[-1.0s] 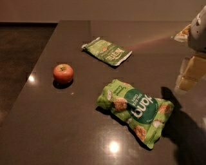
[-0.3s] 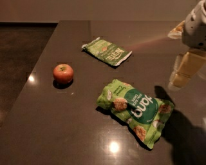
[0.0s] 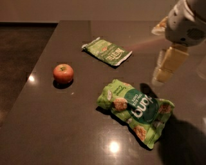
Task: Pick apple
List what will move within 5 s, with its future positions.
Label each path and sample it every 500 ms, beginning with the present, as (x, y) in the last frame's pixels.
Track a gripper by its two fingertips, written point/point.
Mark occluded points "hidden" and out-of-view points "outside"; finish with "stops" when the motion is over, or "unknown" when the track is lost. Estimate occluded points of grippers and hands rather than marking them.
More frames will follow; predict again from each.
robot gripper: (156, 84)/(154, 32) (127, 79)/(127, 30) (100, 78)/(105, 32) (82, 83)/(89, 40) (71, 88)/(76, 47) (61, 92)/(66, 52) (51, 96)/(57, 57) (52, 96)/(58, 57) (57, 93)/(63, 57) (58, 91)/(64, 57) (59, 89)/(65, 58)

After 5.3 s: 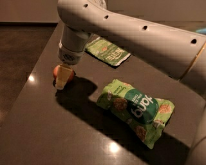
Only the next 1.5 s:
red apple: (63, 74) (63, 73) (59, 68) (46, 53)
robot gripper: (59, 88)/(65, 58) (60, 84)/(64, 65) (57, 79)/(61, 63) (44, 65)/(49, 48)

